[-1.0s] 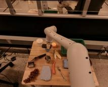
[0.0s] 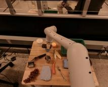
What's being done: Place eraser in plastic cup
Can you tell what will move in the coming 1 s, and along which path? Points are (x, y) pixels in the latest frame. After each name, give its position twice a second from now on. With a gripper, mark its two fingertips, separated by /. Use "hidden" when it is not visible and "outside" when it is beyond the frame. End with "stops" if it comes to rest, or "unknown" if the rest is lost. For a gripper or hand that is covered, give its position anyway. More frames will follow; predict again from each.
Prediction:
robot's right gripper: (47, 48)/(48, 45) (47, 50)/(48, 42) (47, 50)/(48, 42)

